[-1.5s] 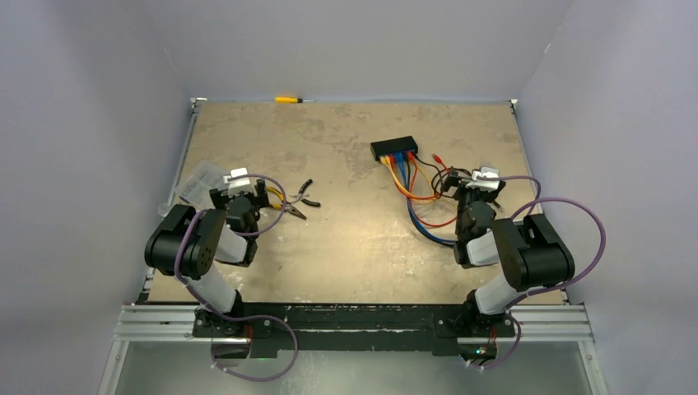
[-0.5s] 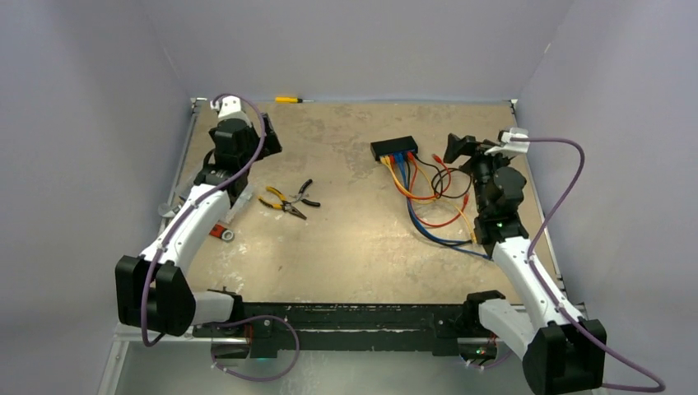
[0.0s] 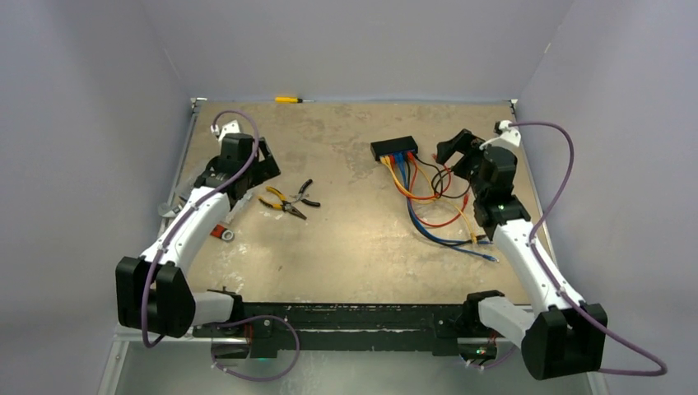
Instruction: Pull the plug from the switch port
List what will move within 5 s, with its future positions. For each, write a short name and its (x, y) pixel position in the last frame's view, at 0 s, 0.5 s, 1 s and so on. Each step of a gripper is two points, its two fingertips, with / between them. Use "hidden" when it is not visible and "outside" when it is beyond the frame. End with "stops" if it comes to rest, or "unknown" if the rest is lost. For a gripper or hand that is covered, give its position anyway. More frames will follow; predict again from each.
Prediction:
black network switch: (394, 147) (394, 147) (394, 147) (380, 153) (343, 190) (339, 194) (340, 196) (342, 206) (335, 225) (328, 235) (328, 237)
coiled black cable: (448, 180) (448, 180) (448, 180) (443, 180) (419, 192) (417, 193) (416, 194) (414, 198) (406, 203) (399, 204) (400, 205)
bundle of coloured network cables: (430, 204) (430, 204) (430, 204) (425, 205) (409, 222) (408, 224) (408, 225) (409, 229) (404, 235) stops
robot's left gripper: (244, 181)/(274, 167) (270, 192)/(297, 182) (286, 183)/(310, 173) (289, 180)/(313, 170) (290, 174)/(314, 166) (318, 186)/(339, 182) (327, 195)/(341, 192) (334, 208)/(342, 206) (329, 214)/(340, 212) (316, 216)/(331, 215) (307, 229)/(323, 228)
robot's right gripper: (440, 144)/(467, 156) (412, 133)/(437, 143) (397, 136)/(420, 144) (380, 144)/(400, 148) (350, 182)/(371, 178) (357, 179)/(378, 177) (356, 190)/(372, 190) (356, 194)/(365, 194) (345, 212)/(352, 211) (337, 217)/(347, 214) (335, 216)/(342, 213)

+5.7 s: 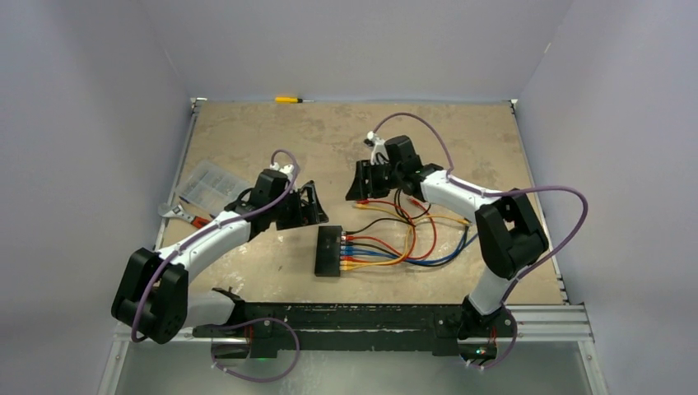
black network switch: (328, 251) (329, 253) (332, 255) (332, 255) (332, 255) (332, 256) (332, 256) (331, 258) (328, 265) (327, 271) (330, 272)
coiled black cable: (404, 207) (406, 211) (409, 215) (409, 215) (409, 215) (411, 217) (412, 220) (411, 223) (405, 228) (402, 233) (407, 237)
bundle of coloured network cables: (405, 242) (405, 245) (405, 249) (405, 249) (405, 249) (405, 249) (405, 250) (404, 251) (400, 257) (399, 262) (402, 264)
robot's left gripper: (303, 223)/(327, 218) (304, 217)/(329, 212) (301, 213)/(325, 207) (299, 219)/(323, 214) (306, 232)/(328, 227) (308, 234)/(329, 230) (311, 240)/(330, 235) (315, 241)/(331, 237) (317, 243)/(331, 238) (310, 244)/(323, 239) (316, 253)/(324, 249)
robot's right gripper: (347, 198)/(359, 196) (377, 227)/(391, 227) (381, 215)/(400, 216) (373, 202)/(390, 201) (364, 210)/(382, 205) (355, 224)/(371, 219) (357, 239)/(369, 235) (355, 239)/(367, 235) (354, 246)/(366, 243) (349, 227)/(363, 222) (356, 247)/(364, 244)

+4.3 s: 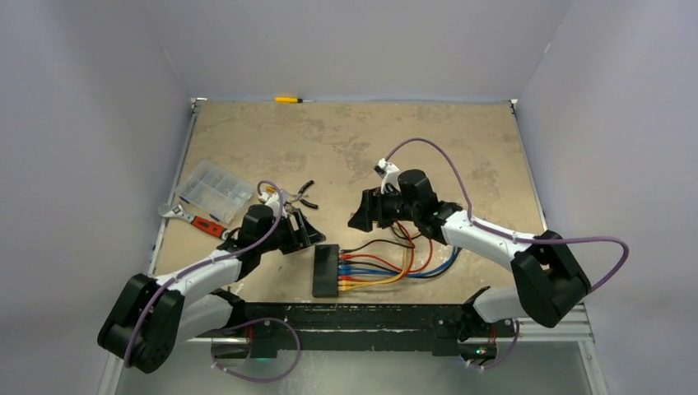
robot's left gripper: (310, 242)/(324, 237) (313, 252)/(323, 248) (325, 245)/(333, 241) (318, 231)/(332, 228) (313, 256)/(325, 253) (317, 254)/(327, 252) (318, 256)/(326, 254) (318, 256)/(326, 254) (318, 256)/(325, 254) (318, 256)/(325, 254) (314, 248)/(321, 246)
robot's right gripper: (349, 224)/(365, 218) (353, 241)/(364, 237) (360, 256)/(367, 255) (354, 247)/(367, 243) (352, 254)/(362, 251) (351, 253)/(363, 248) (350, 255)/(359, 253) (349, 256)/(354, 254) (347, 256)/(350, 255) (348, 255)/(348, 255) (339, 253)/(339, 253)

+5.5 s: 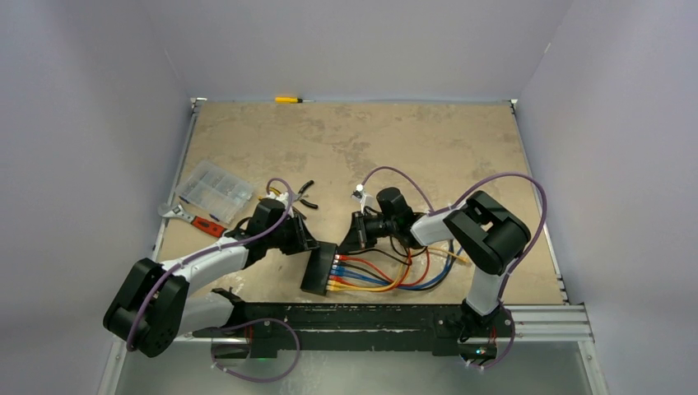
robot's left gripper: (312, 245)/(317, 244) (311, 245)/(316, 243) (306, 245)/(311, 244) (300, 244)/(322, 240) (306, 258)/(333, 261) (312, 259)/(336, 263) (313, 258)/(334, 261) (307, 253)/(326, 254) (289, 253)/(315, 255) (303, 251)/(333, 256) (312, 255)/(341, 262)

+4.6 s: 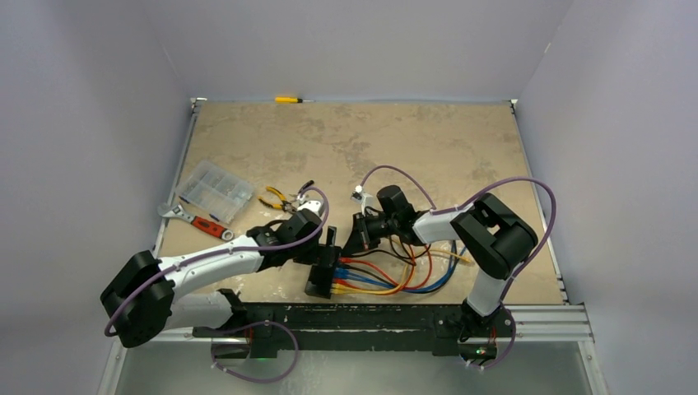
coiled black cable: (401, 242) (401, 242) (401, 242) (401, 242) (402, 241) (403, 239) (403, 237) (406, 234) stops
robot's left gripper: (304, 253)/(333, 258) (313, 257)/(341, 264) (317, 258)/(337, 263) (315, 257)/(335, 261) (315, 256)/(336, 259) (314, 255)/(335, 257) (308, 252)/(329, 253) stops
robot's right gripper: (342, 253)/(342, 253) (341, 253)/(342, 253) (341, 253)/(342, 253) (341, 252)/(341, 252) (343, 250)/(343, 250) (347, 248)/(347, 248) (352, 249)/(352, 249) (342, 208)/(343, 207) (352, 201)/(371, 194) (399, 208)/(423, 210) (423, 209)/(442, 217)

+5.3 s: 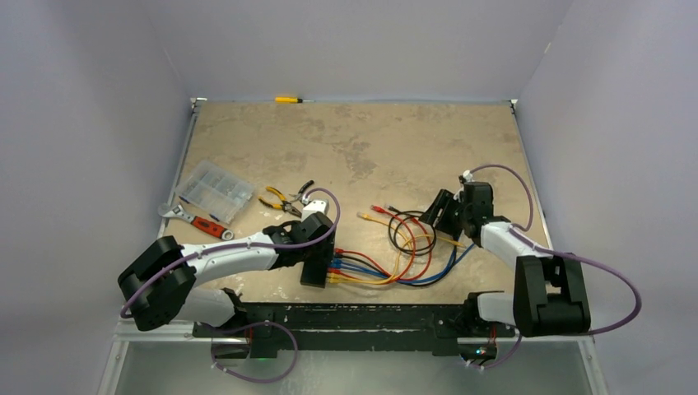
coiled black cable: (411, 232) (410, 230) (407, 221) (411, 194) (414, 169) (400, 165) (379, 148) (373, 136) (368, 126) (368, 140) (368, 146)
robot's right gripper: (420, 218)/(434, 225) (421, 219)/(426, 222) (425, 215)/(425, 215) (438, 171)/(438, 171) (433, 158)/(433, 158) (416, 153)/(416, 153) (392, 136)/(392, 136) (381, 130)/(381, 130) (376, 111)/(383, 113) (377, 119)/(397, 126) (367, 157)/(387, 161)

